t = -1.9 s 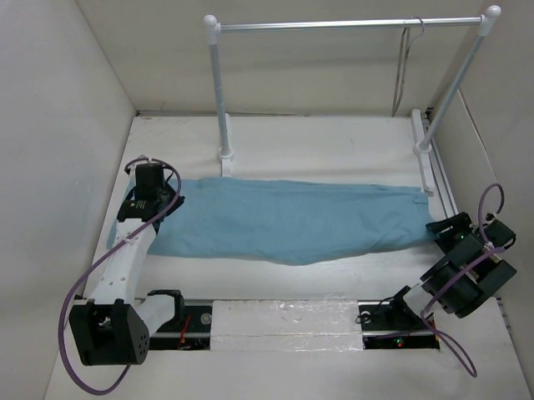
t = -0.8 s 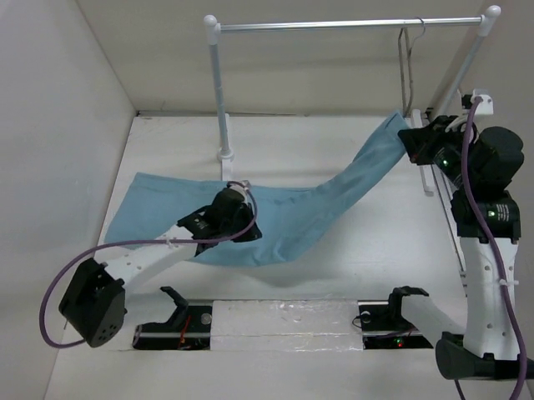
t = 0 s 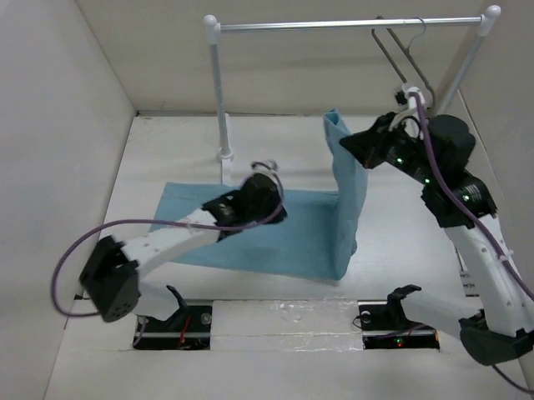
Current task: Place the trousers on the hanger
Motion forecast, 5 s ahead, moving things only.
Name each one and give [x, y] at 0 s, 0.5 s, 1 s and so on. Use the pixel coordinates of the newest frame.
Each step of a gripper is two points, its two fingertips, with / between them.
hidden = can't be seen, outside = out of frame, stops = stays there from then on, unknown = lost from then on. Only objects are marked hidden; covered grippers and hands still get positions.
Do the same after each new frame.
light blue trousers: [288, 223] [242, 223] [240, 229] stops
robot's left gripper: [285, 213]/[287, 213] [150, 127]/[157, 123] [176, 179]/[188, 172] [186, 221]/[192, 214] [198, 182]/[200, 181] [241, 177]/[243, 176] [252, 181]/[257, 181] [238, 195]/[255, 195] [236, 202]/[252, 202] [235, 203]/[251, 203] [234, 208]/[250, 208]
robot's right gripper: [342, 138]/[342, 138] [187, 164]/[194, 158] [232, 216]/[232, 216] [298, 264]/[298, 264] [302, 257]/[302, 257] [312, 261]/[312, 261] [356, 129]/[356, 129] [372, 75]/[383, 83] [369, 60]/[376, 70] [362, 57]/[367, 69] [363, 54]/[365, 60]

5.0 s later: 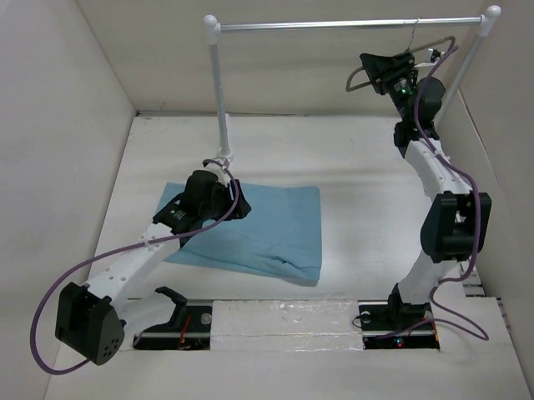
grey metal hanger: [401, 62] [407, 61] [398, 69] [385, 84] [359, 131] [344, 154] [339, 173] [325, 224] [319, 231] [325, 233] [323, 234]
robot's left gripper: [234, 208]/[250, 208] [236, 210]/[252, 209] [252, 159]/[270, 159] [269, 138]/[286, 138] [323, 155]/[342, 158] [322, 160]/[337, 161] [334, 170]/[336, 170] [320, 217]/[322, 216] [315, 226]/[317, 226] [323, 227]/[325, 226] [319, 229]/[321, 228]
robot's right gripper: [363, 54]/[365, 60] [361, 63]/[362, 65] [352, 86]/[352, 87] [348, 106]/[348, 107] [326, 165]/[327, 165] [314, 190]/[314, 190] [311, 206]/[312, 207] [329, 228]/[334, 228] [334, 229]/[334, 229] [325, 224]/[331, 223] [316, 229]/[322, 229]

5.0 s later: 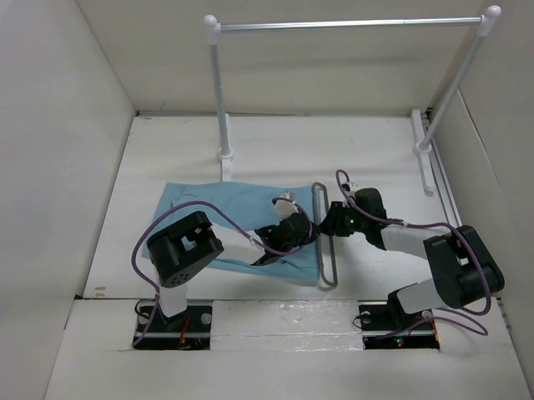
light blue trousers: [240, 229] [240, 231] [259, 227] [290, 226] [294, 227] [294, 225] [293, 213] [295, 191] [298, 184] [306, 166] [317, 159]
grey metal hanger: [323, 234] [317, 235] [310, 230] [297, 232] [289, 227] [290, 224] [291, 205] [293, 178] [292, 173] [297, 158] [310, 144]
robot's left gripper: [319, 229]/[321, 228] [314, 229]/[315, 228] [308, 224]/[310, 224] [296, 227]/[299, 227] [286, 220]/[288, 219] [289, 221]/[292, 221] [293, 188]/[295, 188] [296, 160]/[299, 160] [297, 166]/[300, 166] [295, 146]/[298, 146] [299, 115]/[324, 115]
robot's right gripper: [316, 229]/[322, 229] [313, 234]/[313, 234] [336, 213]/[336, 213] [367, 204]/[367, 204] [374, 213]/[374, 213] [371, 213]/[371, 213] [350, 184]/[364, 181] [290, 210]/[299, 203] [273, 206]/[277, 204] [270, 189]/[271, 190] [284, 170]/[285, 171]

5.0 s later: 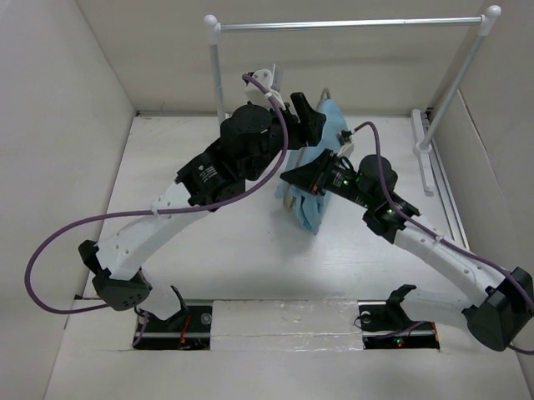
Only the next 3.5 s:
light blue trousers: [313, 162] [368, 118] [398, 91] [404, 91] [414, 92] [412, 100] [413, 102] [411, 95]
grey metal hanger: [305, 148] [373, 95] [399, 56] [409, 60] [422, 63] [424, 66] [426, 70] [426, 71]
robot's left gripper: [299, 117]/[324, 116] [239, 118]/[268, 115] [235, 190]/[261, 189] [239, 192]/[264, 190] [244, 192]/[269, 191] [246, 185]/[277, 183] [257, 171]/[292, 169] [241, 228]/[270, 225]
robot's right gripper: [282, 173]/[283, 173] [343, 110]/[343, 112] [371, 59]/[370, 61] [378, 60]/[377, 61] [401, 64]/[400, 66] [416, 60]/[413, 72] [427, 99]/[448, 108] [353, 215]/[375, 211]

